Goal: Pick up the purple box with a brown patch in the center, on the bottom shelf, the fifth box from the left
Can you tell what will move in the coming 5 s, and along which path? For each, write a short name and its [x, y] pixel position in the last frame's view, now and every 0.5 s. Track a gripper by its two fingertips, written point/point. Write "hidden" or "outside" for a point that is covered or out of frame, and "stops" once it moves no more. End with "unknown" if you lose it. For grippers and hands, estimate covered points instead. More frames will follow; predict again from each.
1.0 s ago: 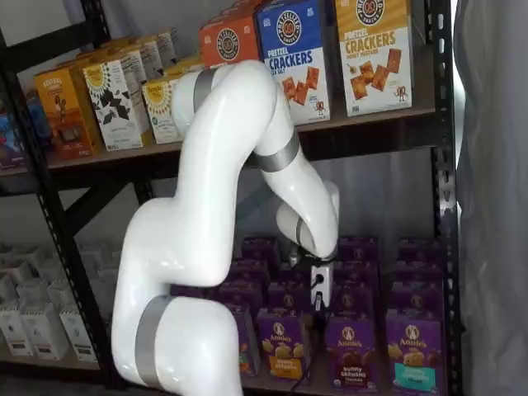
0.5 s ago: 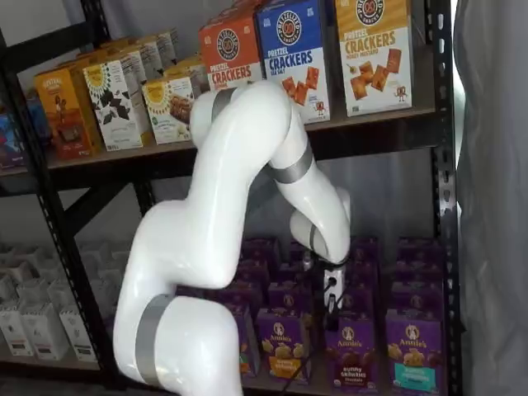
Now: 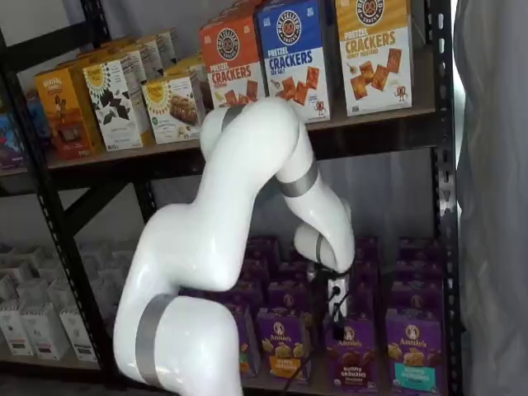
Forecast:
purple chocolate Bunny Grahams box: [351, 353] [351, 353] [351, 353] [351, 353] [351, 353] [351, 353] [348, 355] [346, 357] [343, 360] [337, 363] [331, 365]
gripper: [338, 336]/[341, 308] [341, 342]/[344, 315] [342, 344]/[344, 316] [342, 343]/[343, 322] [342, 342]/[343, 325] [341, 342]/[342, 326] [341, 341]/[342, 328] [340, 342]/[341, 330] [333, 342]/[334, 330] [328, 346]/[329, 334] [322, 346]/[324, 334]

